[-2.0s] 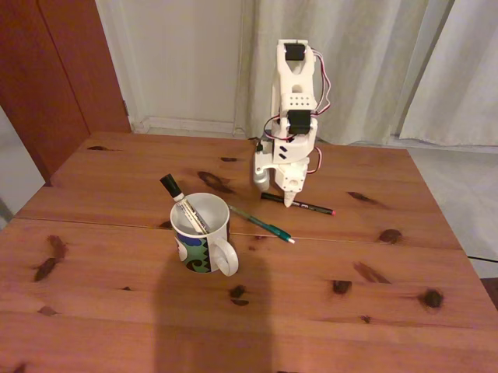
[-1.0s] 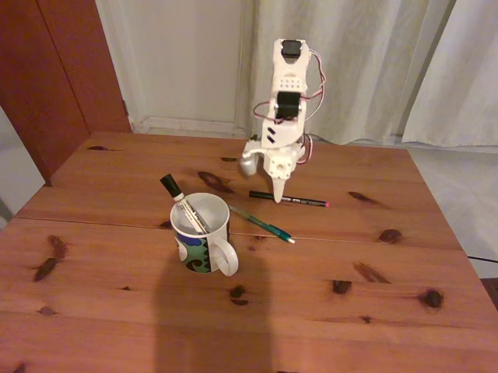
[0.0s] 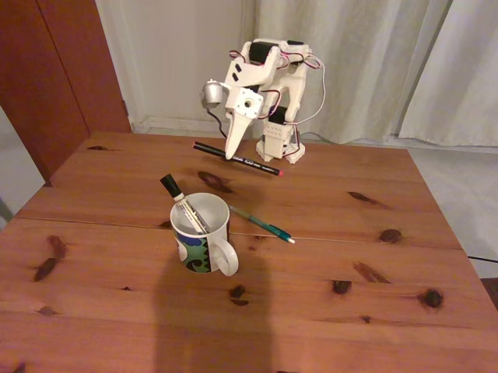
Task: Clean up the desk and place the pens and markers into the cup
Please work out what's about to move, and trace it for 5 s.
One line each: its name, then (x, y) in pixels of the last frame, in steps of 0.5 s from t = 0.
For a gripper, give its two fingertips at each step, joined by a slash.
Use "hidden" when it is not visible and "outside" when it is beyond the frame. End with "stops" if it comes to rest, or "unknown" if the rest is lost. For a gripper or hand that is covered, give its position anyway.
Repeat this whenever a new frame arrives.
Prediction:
black marker with red ends: (238, 159) (208, 169) (194, 163) (202, 157) (202, 160) (198, 172) (189, 181) (179, 194) (173, 197) (179, 210) (183, 225)
gripper: (226, 162)/(226, 161) (198, 173)/(198, 173) (186, 170)/(184, 170) (197, 164)/(195, 163) (201, 166)/(198, 165) (198, 181)/(195, 180) (188, 183)/(185, 182) (182, 201)/(179, 200) (168, 201)/(166, 200) (180, 218)/(177, 216) (177, 218)/(173, 216)

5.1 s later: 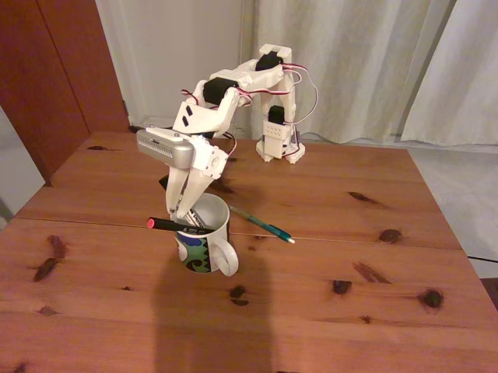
gripper: (177, 218)/(173, 216) (186, 194)/(182, 192) (211, 171)/(208, 170) (225, 176)/(225, 176) (247, 177)/(248, 172) (250, 190)/(252, 180) (254, 203)/(258, 192) (251, 218)/(255, 206) (246, 224)/(251, 212) (242, 224)/(243, 222) (240, 223)/(241, 221)

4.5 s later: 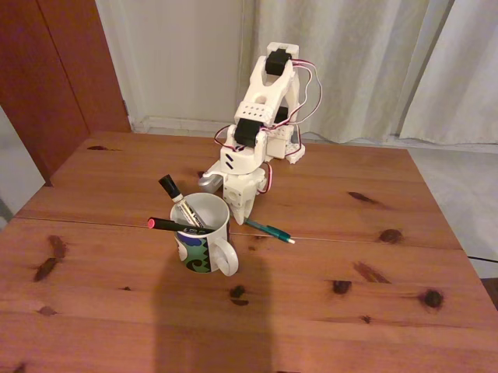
teal pen: (260, 226) (258, 221) (256, 212) (254, 191) (253, 167) (252, 162) (256, 165) (255, 168) (235, 175) (207, 157) (194, 170)
gripper: (242, 224)/(243, 222) (240, 223)/(241, 221) (240, 213)/(241, 212) (235, 193)/(236, 192) (235, 165)/(235, 165) (236, 163)/(235, 163) (254, 167)/(252, 167) (250, 168)/(247, 168) (227, 175)/(224, 174) (198, 157)/(195, 157) (181, 172)/(178, 171)

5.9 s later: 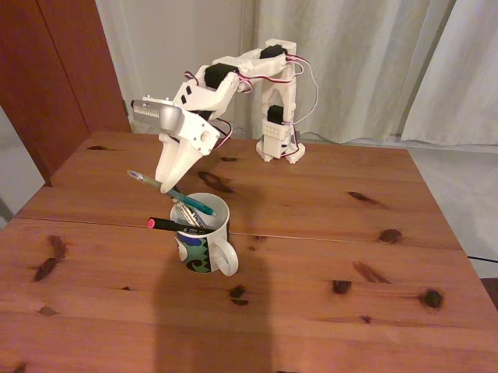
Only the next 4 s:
black marker with red ends: (183, 228) (187, 229) (191, 229) stops
teal pen: (172, 193) (173, 200) (175, 208) (176, 213) stops
gripper: (161, 193)/(159, 192) (159, 199)/(157, 198) (159, 202)/(155, 199) (164, 189)/(158, 185) (238, 151)/(229, 148) (278, 163)/(278, 163) (290, 185)/(290, 185) (296, 186)/(296, 186) (296, 186)/(296, 186)

